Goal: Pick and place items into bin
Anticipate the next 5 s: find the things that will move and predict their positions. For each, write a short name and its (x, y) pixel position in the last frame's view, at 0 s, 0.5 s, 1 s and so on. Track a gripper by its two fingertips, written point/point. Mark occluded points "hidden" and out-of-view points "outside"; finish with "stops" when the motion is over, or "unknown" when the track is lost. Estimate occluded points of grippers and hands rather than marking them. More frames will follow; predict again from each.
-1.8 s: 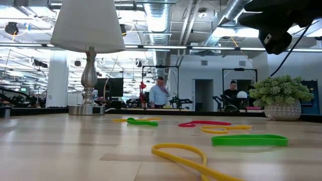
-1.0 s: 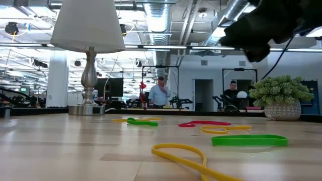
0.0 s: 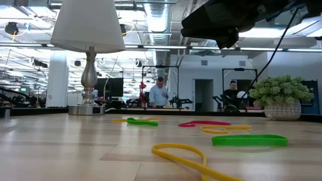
robot's right gripper: (183, 27)/(182, 34) (184, 28)/(183, 35) (184, 28)/(183, 35) (184, 28)/(183, 35) (184, 30)/(183, 37) (184, 30)/(184, 37) (184, 32)/(183, 39) (181, 51)/(181, 55) (192, 82)/(191, 83) (203, 113)/(201, 112) (197, 132)/(196, 129)

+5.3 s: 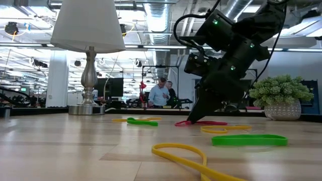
red rubber band: (201, 124) (120, 26) hidden hidden hidden hidden hidden hidden hidden hidden hidden
robot's right gripper: (195, 132)/(195, 132) (135, 4)/(135, 4) outside outside outside outside outside outside outside outside outside

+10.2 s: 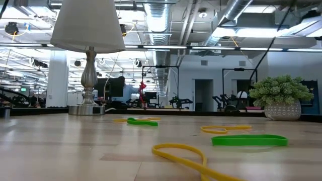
robot's left gripper: outside (65, 26)/(65, 26) (72, 36)/(72, 36) (73, 35)/(73, 35) (73, 35)/(73, 35) (74, 34)/(74, 34) (79, 29)/(79, 29) (83, 0)/outside (81, 4)/(83, 4) (77, 10)/(79, 9) (74, 5)/(75, 3)
robot's right gripper: outside (310, 9)/(303, 16) outside outside outside outside outside outside outside outside outside

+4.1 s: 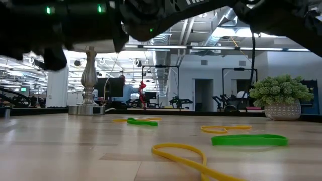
yellow rubber band: (137, 120) (137, 120) (137, 120) (137, 120) (137, 120) (137, 120) (137, 120) (137, 120) (136, 118) (132, 107) hidden
robot's left gripper: (80, 5)/(82, 5) (77, 10)/(79, 9) (72, 10)/(74, 7) (80, 24)/(81, 20) (113, 36)/(114, 32) (128, 103)/(131, 104) (141, 113)/(143, 113) (141, 114)/(143, 114) (141, 122)/(143, 123) (137, 99)/(137, 99) (35, 6)/(35, 6)
robot's right gripper: outside outside/(7, 22) outside outside outside (235, 24)/(234, 30) (229, 29)/(229, 35) stops

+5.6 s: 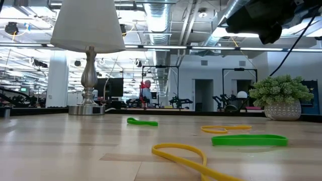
yellow rubber band: (225, 129) (225, 129) (225, 129) (225, 129) (225, 129) (214, 104) (196, 68) hidden hidden hidden hidden
robot's left gripper: outside outside outside (18, 34)/(7, 27) (22, 32)/(12, 26) (23, 32)/(12, 26) (64, 11)/(61, 7) outside stops
robot's right gripper: (227, 24)/(226, 31) (226, 23)/(226, 30) (229, 54)/(229, 58) (235, 102)/(232, 104) (242, 130)/(238, 130) (236, 127)/(236, 127) outside outside outside outside outside

